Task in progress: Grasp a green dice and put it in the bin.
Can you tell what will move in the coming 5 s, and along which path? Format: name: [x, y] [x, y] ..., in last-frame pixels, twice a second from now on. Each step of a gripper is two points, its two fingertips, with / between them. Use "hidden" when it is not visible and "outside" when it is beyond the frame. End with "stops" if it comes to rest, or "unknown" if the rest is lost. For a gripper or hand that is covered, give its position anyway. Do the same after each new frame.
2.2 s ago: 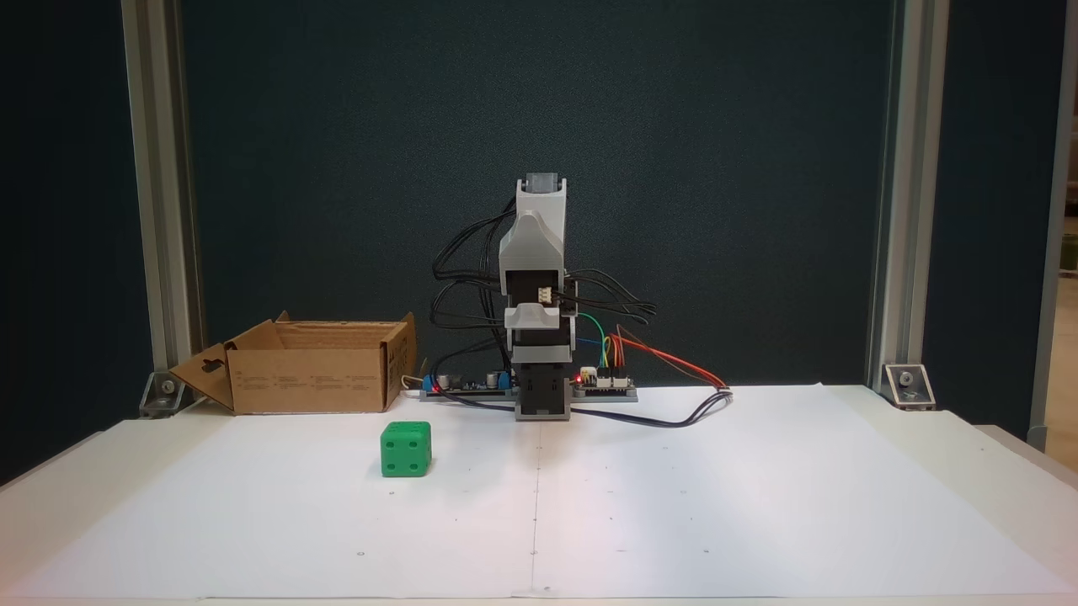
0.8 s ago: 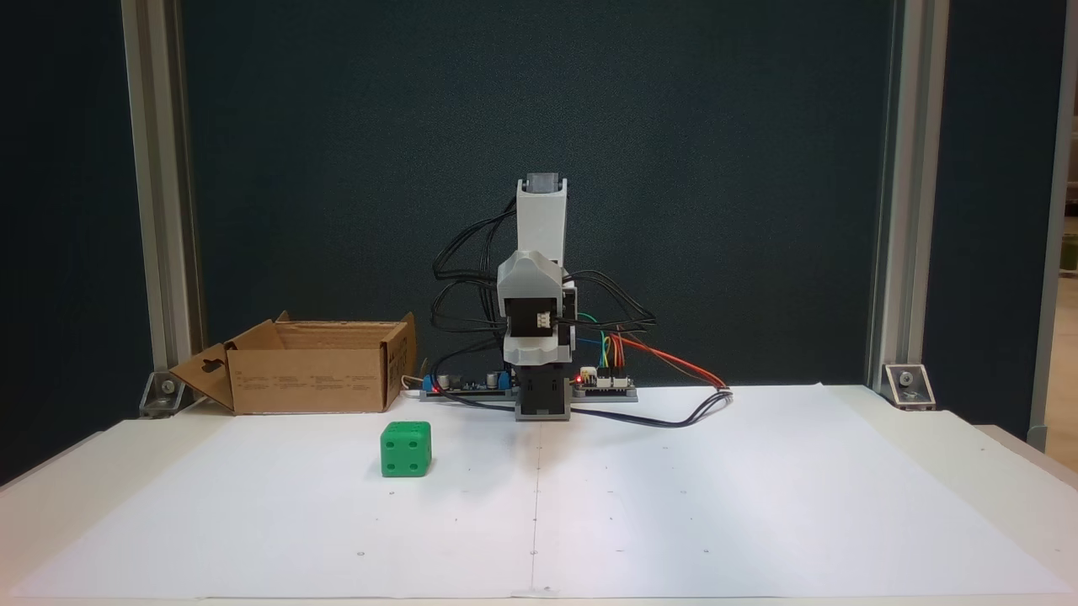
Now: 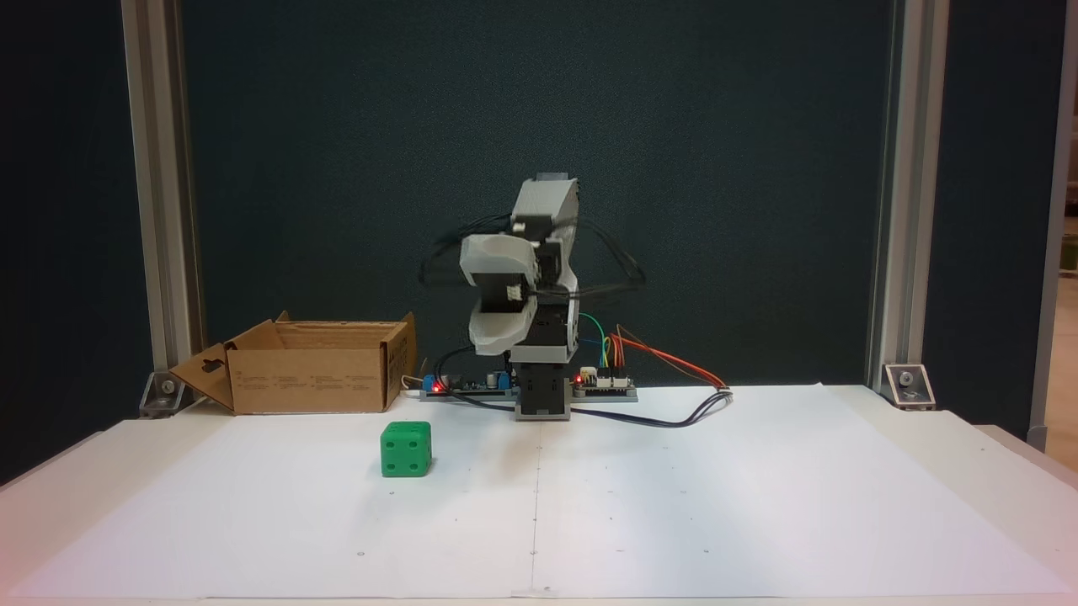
green dice: [406, 449] [406, 449] [406, 449] [406, 449] [406, 449] [406, 449] [406, 449] [406, 449] [406, 449] [407, 449] [399, 403]
gripper: [487, 238]/[493, 313] [412, 306]/[438, 346] [429, 347]/[453, 338] [406, 378]/[429, 359] [383, 419]/[409, 396] [387, 465]/[411, 436] [403, 474]/[421, 444] [392, 477]/[410, 451] [393, 480]/[410, 454] [389, 490]/[407, 465] [401, 484]/[409, 471]

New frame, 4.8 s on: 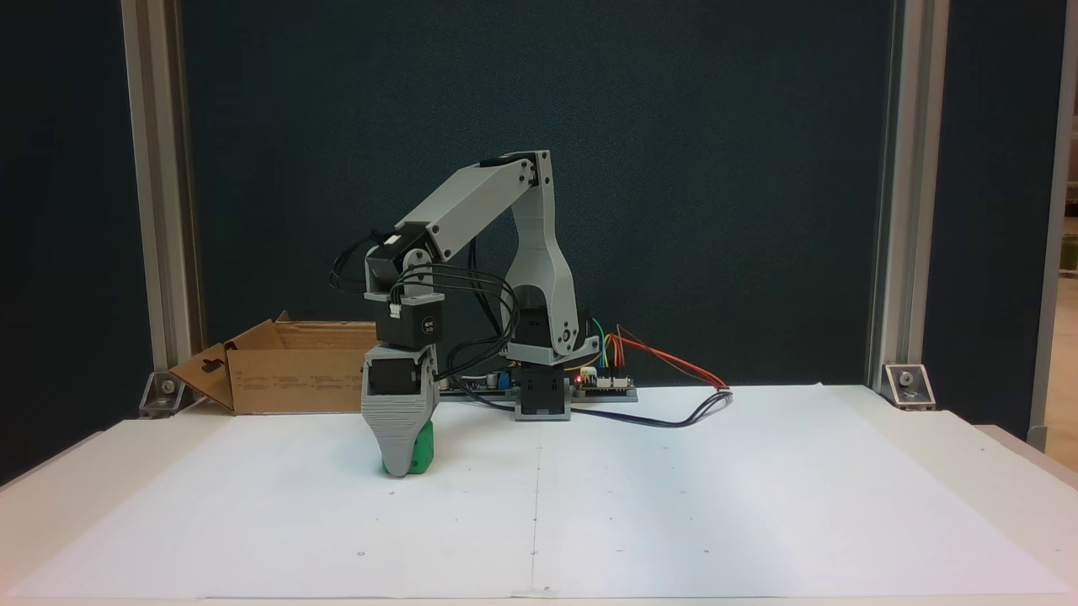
green dice: [408, 448] [382, 313] [339, 258] [330, 327] hidden hidden hidden hidden hidden hidden hidden
gripper: [399, 486]/[407, 473] [356, 342]/[371, 345] [300, 265]/[330, 273] [299, 332]/[325, 334] [245, 278]/[290, 299] [234, 161]/[289, 216] [523, 263]/[529, 305] [531, 280]/[535, 339] [541, 305]/[544, 371] [541, 266]/[543, 338] [541, 231]/[543, 302]

